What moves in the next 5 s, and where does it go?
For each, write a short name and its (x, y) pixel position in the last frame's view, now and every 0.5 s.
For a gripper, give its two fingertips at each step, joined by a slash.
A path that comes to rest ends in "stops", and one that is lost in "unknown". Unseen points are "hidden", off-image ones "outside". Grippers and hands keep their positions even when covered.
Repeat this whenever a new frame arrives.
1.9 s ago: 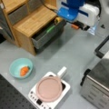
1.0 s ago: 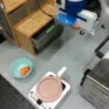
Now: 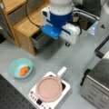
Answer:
gripper: (54, 37)/(66, 45) (45, 43)/(57, 51) (33, 50)/(44, 58) (22, 53)/(32, 61) (16, 55)/(26, 63) (15, 56)/(25, 65) (15, 60)/(25, 69) (15, 62)/(25, 71) (15, 64)/(24, 72) (15, 65)/(24, 73) (16, 66)/(25, 74)

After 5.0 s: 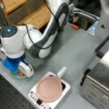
orange toy carrot: (25, 71) (25, 71) (24, 72) (24, 72) (24, 70) (24, 67) (27, 68) (34, 73) (41, 78) (46, 81) (47, 82)
gripper: (16, 66)/(25, 74) (16, 66)/(26, 74) (20, 69)/(27, 75) (22, 71)/(26, 75) (22, 69)/(26, 72) (22, 63)/(27, 66) (26, 64)/(30, 68) (32, 69)/(37, 73) (42, 74)/(46, 79) (47, 77)/(52, 83) (49, 79)/(53, 84)

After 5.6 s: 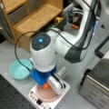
orange toy carrot: (48, 84) (47, 85) (46, 89) (47, 89) (48, 90) (49, 91) (49, 90) stops
gripper: (47, 80)/(51, 85) (45, 81)/(50, 86) (45, 84)/(49, 89) (43, 85)/(48, 90) (42, 84)/(50, 93) (41, 83)/(51, 95) (41, 80)/(51, 91) (42, 76)/(53, 88) (42, 72)/(54, 83) (43, 70)/(55, 80) (46, 63)/(59, 72)

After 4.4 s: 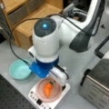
orange toy carrot: (48, 89) (49, 90) (49, 90) (49, 90) (51, 90) (50, 90) (50, 90) (50, 90) (49, 90) stops
gripper: (43, 70)/(55, 80) (45, 64)/(58, 74) (49, 57)/(62, 65) (47, 49)/(59, 57) (44, 41)/(55, 50) (46, 39)/(57, 48) (48, 36)/(60, 43) (49, 34)/(61, 41) (50, 33)/(61, 40) (50, 29)/(61, 35) (50, 28)/(61, 34)

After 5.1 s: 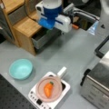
grey fabric drawer: (48, 33) (48, 33) (48, 33) (48, 33) (48, 34) (51, 35) (53, 37) (54, 38) (55, 39) stops
green toy vegetable: (51, 29) (51, 29) (51, 29) (51, 29) (51, 30) (53, 32) (56, 34) (58, 36) (59, 37) (60, 37) (60, 37)
gripper: (50, 28)/(61, 33) (49, 27)/(60, 33) (51, 30)/(62, 35) (51, 32)/(62, 37) (52, 32)/(63, 37) (56, 33)/(67, 38) (58, 35)/(70, 40) (61, 37)/(72, 43) (62, 38)/(73, 45) (63, 39)/(74, 45) (63, 39)/(74, 45)

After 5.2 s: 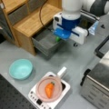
gripper: (63, 39)/(74, 45) (63, 39)/(74, 45) (62, 38)/(73, 45) (59, 38)/(71, 45) (57, 38)/(69, 45) (58, 38)/(71, 46) (58, 47)/(71, 55) (51, 57)/(63, 67) (47, 67)/(58, 78) (45, 72)/(57, 83) (42, 80)/(55, 90)

